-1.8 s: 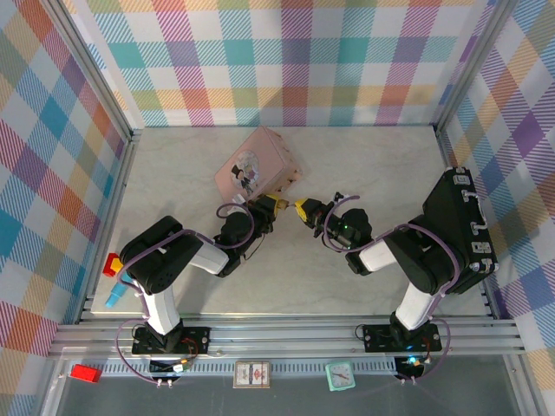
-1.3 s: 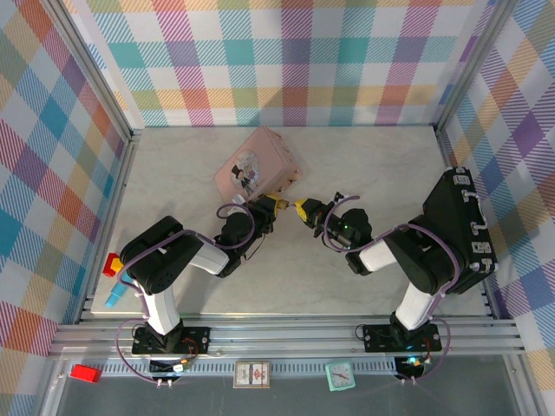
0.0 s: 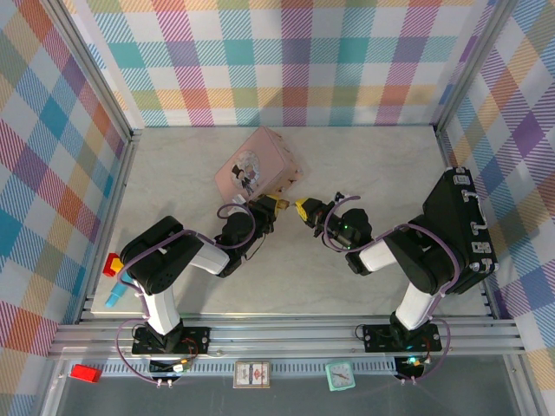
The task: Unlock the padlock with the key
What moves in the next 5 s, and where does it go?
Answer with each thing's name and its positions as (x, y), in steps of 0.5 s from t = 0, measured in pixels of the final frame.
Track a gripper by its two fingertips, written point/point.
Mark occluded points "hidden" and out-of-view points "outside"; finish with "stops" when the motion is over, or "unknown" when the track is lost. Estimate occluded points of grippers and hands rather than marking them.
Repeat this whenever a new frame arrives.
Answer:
pink tin box: (258, 166) (258, 166) (258, 167) (258, 171) (258, 172) (265, 171) (271, 170) (274, 167) (274, 164) stops
small metal key: (294, 205) (294, 204) (294, 204) (293, 209) (292, 214) (297, 228) (297, 224) (294, 209) (293, 203) stops
robot's right gripper: (298, 202)/(297, 202) (298, 201)/(298, 202) (298, 201)/(298, 201) (296, 207)/(296, 207) (294, 215)/(293, 215) (299, 223)/(299, 223) (300, 222)/(300, 223) (298, 206)/(297, 207) stops

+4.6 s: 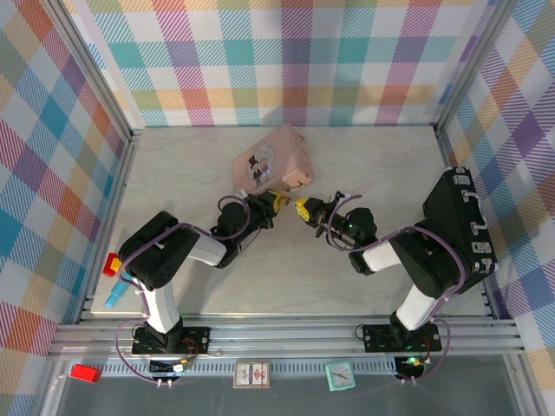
pink tin box: (273, 162) (273, 162) (273, 162) (273, 162) (273, 162) (274, 163) (275, 171) (277, 179) (277, 180) (280, 186) (277, 191)
small metal key: (294, 203) (294, 203) (294, 204) (294, 204) (294, 203) (295, 202) (296, 201) (295, 204) (288, 223) (270, 273) (269, 274)
robot's left gripper: (280, 195)/(280, 194) (280, 195)/(280, 194) (280, 195)/(280, 194) (280, 195)/(280, 194) (280, 195)/(280, 194) (281, 195)/(280, 194) (281, 195)/(280, 194) (279, 196)/(279, 195) (282, 196)/(282, 195) (283, 201)/(283, 200) (269, 218)/(269, 218)
robot's right gripper: (298, 202)/(298, 202) (297, 203)/(297, 204) (297, 203)/(297, 203) (297, 203)/(297, 203) (297, 201)/(297, 202) (298, 200)/(298, 200) (299, 200)/(299, 200) (297, 203)/(297, 203) (293, 215)/(293, 216) (300, 219)/(300, 219) (289, 238)/(292, 242)

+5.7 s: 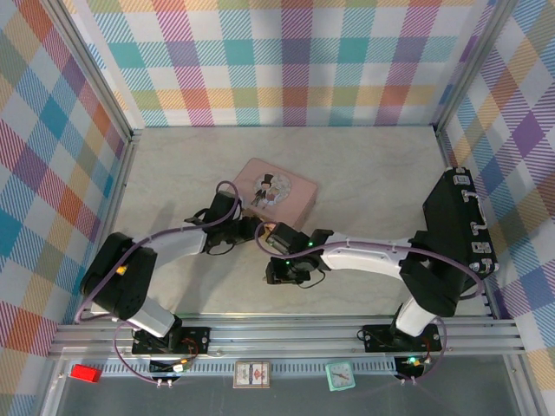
robot's left gripper: (253, 233)/(263, 230) (241, 253)/(256, 253) (261, 270)/(272, 275) (264, 273)/(270, 275) (266, 274)/(267, 274) (263, 270)/(268, 272) (259, 277)/(265, 279) (262, 277)/(264, 277) (270, 262)/(270, 262) (282, 233)/(282, 233) (282, 229)/(282, 229)
robot's right gripper: (272, 280)/(283, 280) (281, 269)/(294, 270) (306, 265)/(319, 267) (316, 265)/(329, 268) (316, 264)/(329, 267) (315, 264)/(329, 267) (315, 264)/(329, 267) (313, 263)/(327, 267) (305, 265)/(318, 270) (291, 249)/(299, 257) (290, 235)/(293, 244)

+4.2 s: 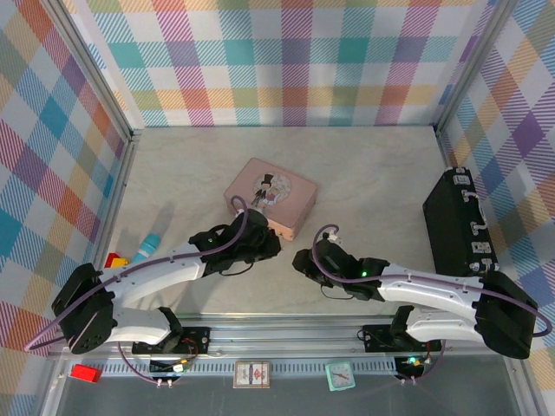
robot's left gripper: (277, 244)/(277, 244) (282, 230)/(282, 230) (281, 230)/(281, 230) (281, 233)/(281, 233) (282, 232)/(282, 232) (283, 236)/(283, 236) (285, 237)/(285, 237) (283, 238)/(284, 238) (276, 239)/(284, 238) (253, 230)/(266, 227) (255, 245)/(267, 241)
robot's right gripper: (296, 260)/(308, 266) (294, 245)/(299, 254) (288, 233)/(289, 242) (289, 228)/(289, 238) (288, 231)/(289, 241) (286, 234)/(287, 243) (287, 233)/(287, 239) (288, 234)/(288, 236) (293, 230)/(293, 230) (297, 237)/(297, 237) (296, 249)/(297, 249)

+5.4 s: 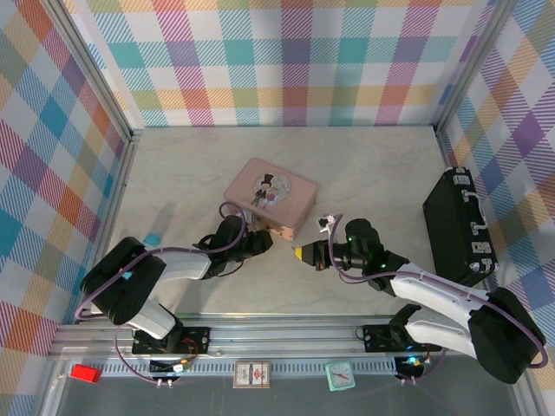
robot's left gripper: (260, 241)/(269, 238) (274, 239)/(280, 240) (279, 243)/(283, 246) (279, 245)/(282, 248) (278, 245)/(282, 248) (280, 244)/(282, 249) (282, 243)/(285, 247) (281, 244)/(285, 248) (283, 243)/(285, 246) stops
robot's right gripper: (296, 252)/(297, 251) (290, 248)/(290, 248) (288, 247)/(288, 246) (287, 249)/(287, 249) (287, 250)/(287, 249) (288, 246)/(289, 246) (287, 248)/(287, 248) stops

